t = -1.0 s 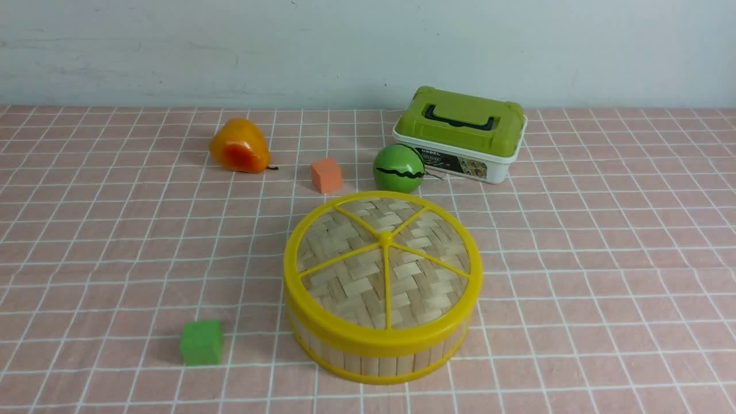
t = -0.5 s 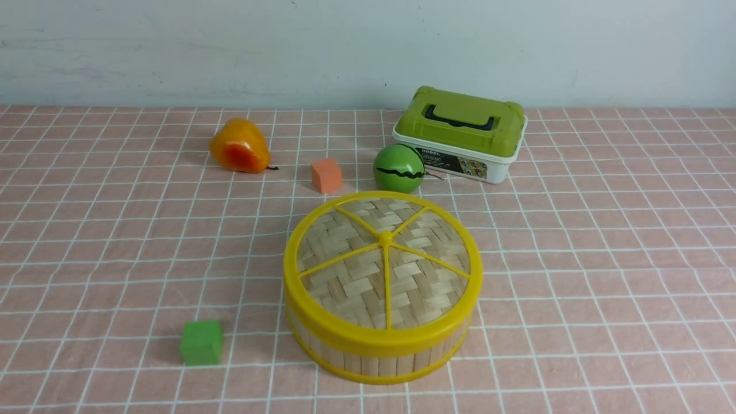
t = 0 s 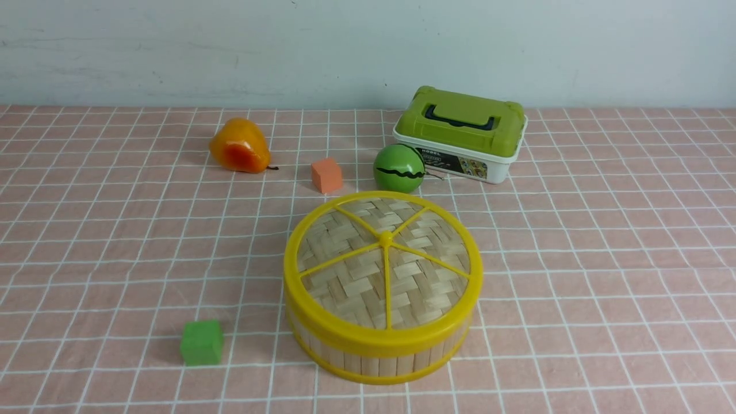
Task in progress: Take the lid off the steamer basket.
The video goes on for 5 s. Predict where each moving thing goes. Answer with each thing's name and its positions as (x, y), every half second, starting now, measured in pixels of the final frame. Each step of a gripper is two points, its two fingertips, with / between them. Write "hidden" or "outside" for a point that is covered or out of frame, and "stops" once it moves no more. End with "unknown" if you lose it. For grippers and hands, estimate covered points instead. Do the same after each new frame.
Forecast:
yellow-rimmed woven steamer lid: (383, 271) (383, 271) (383, 271) (383, 271) (383, 271) (383, 271) (383, 271) (383, 271) (423, 180) (562, 211) (601, 289)
robot's right gripper: outside outside outside outside (734, 292)/(734, 291) (489, 235)/(494, 230) (380, 230)/(413, 211) (384, 244)/(399, 235) (407, 184)/(414, 179) (576, 141)/(584, 138) (604, 280)/(613, 278)

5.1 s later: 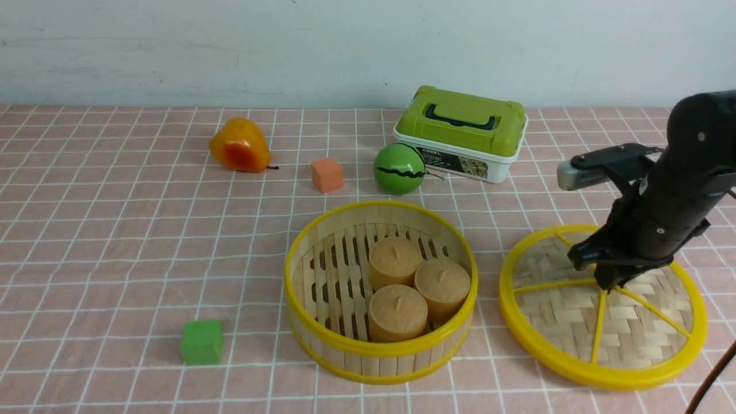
robot's right gripper: (602, 280)/(610, 278) (597, 285)/(618, 280) (690, 174)/(717, 168) outside outside outside outside outside stops

